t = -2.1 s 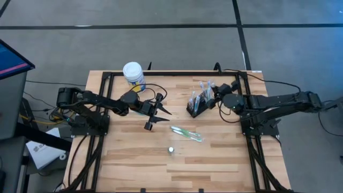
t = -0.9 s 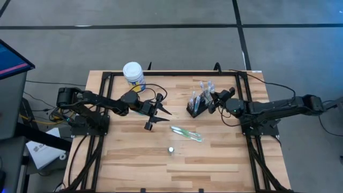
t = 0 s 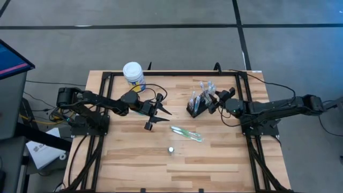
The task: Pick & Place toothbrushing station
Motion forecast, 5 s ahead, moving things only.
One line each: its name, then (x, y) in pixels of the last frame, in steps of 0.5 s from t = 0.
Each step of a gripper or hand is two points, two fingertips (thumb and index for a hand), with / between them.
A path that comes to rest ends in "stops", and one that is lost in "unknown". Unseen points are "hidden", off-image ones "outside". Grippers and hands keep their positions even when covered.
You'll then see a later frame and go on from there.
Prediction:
robot's left gripper: (172, 115)/(170, 120) (172, 115)/(170, 120) (172, 115)/(170, 120) (172, 115)/(170, 120) (172, 115)/(170, 120) (172, 115)/(170, 120) (172, 118)/(170, 123) (168, 124)/(166, 129) (152, 109)/(152, 114) (142, 107)/(142, 111) (137, 107)/(137, 111)
robot's right gripper: (209, 94)/(212, 91) (211, 93)/(211, 93) (209, 94)/(211, 93) (209, 96)/(211, 94) (209, 96)/(214, 92) (210, 100)/(214, 95) (212, 110)/(214, 106) (209, 119)/(211, 115) (208, 122)/(209, 117) stops

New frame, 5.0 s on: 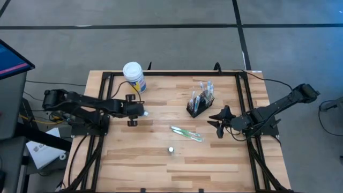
teal toothpaste tube with white cap: (140, 113) (141, 113) (141, 113) (142, 112) (143, 110) (144, 109) (150, 112) (157, 114) (162, 116) stops
human hand: outside outside outside outside outside outside outside outside outside (284, 58)/(278, 60) (292, 122)/(285, 120)
robot's left gripper: (137, 107)/(137, 111) (137, 107)/(136, 113) (137, 107)/(137, 114) (138, 107)/(138, 113) (138, 109)/(139, 112) (139, 109)/(139, 111) (145, 112)/(145, 114) (157, 115)/(157, 117) (162, 117)/(161, 119) stops
robot's right gripper: (207, 121)/(209, 118) (207, 121)/(209, 118) (206, 122)/(208, 119) (206, 123)/(208, 119) (206, 123)/(208, 119) (206, 123)/(208, 119) (205, 122)/(207, 119) (203, 121)/(204, 117) (198, 116)/(199, 112) (185, 113)/(186, 108) (174, 115)/(174, 110)

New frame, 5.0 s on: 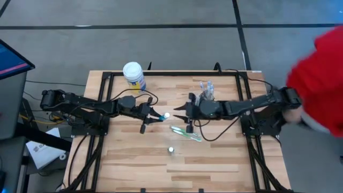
teal toothpaste tube with white cap: (163, 117) (163, 119) (163, 120) (163, 120) (163, 121) (163, 121) (163, 121) (163, 121) (164, 120) (174, 119) (186, 113)
robot's right gripper: (174, 115)/(174, 110) (169, 120)/(169, 114) (167, 121)/(167, 113) (167, 121)/(167, 114) (164, 124)/(164, 117) (163, 126)/(162, 119) (164, 126)/(163, 119) (164, 124)/(163, 121) (165, 123)/(164, 120) (174, 122)/(174, 119) (187, 116)/(187, 113)

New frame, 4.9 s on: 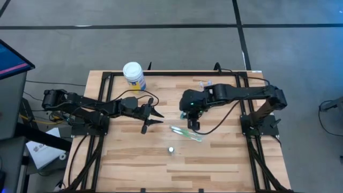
teal toothpaste tube with white cap: (184, 114) (197, 107) (202, 102) (206, 99) (205, 98) (202, 97) (200, 96) (198, 97) (197, 99) stops
robot's right gripper: (184, 118)/(184, 115) (197, 110)/(198, 107) (203, 104)/(204, 101) (206, 101)/(207, 98) (205, 99)/(207, 97) (203, 99)/(204, 97) (202, 98)/(203, 96) (202, 101)/(203, 99) (201, 103)/(202, 101) (199, 104)/(200, 102) (198, 104)/(200, 102)

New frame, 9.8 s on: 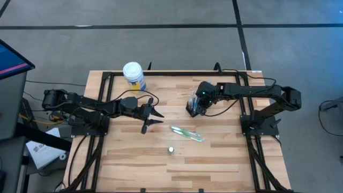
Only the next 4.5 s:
robot's left gripper: (164, 118)/(163, 122) (164, 118)/(163, 122) (164, 118)/(163, 122) (164, 118)/(163, 122) (164, 118)/(163, 122) (164, 118)/(163, 122) (164, 118)/(163, 122) (164, 118)/(163, 122) (164, 118)/(163, 122) (161, 126)/(159, 130)
robot's right gripper: (198, 107)/(200, 104) (199, 106)/(201, 104) (198, 107)/(201, 103) (199, 106)/(201, 103) (200, 106)/(202, 103) (200, 106)/(202, 102) (201, 104)/(204, 100) (201, 101)/(204, 97) (205, 103)/(207, 99) (202, 111)/(204, 107)

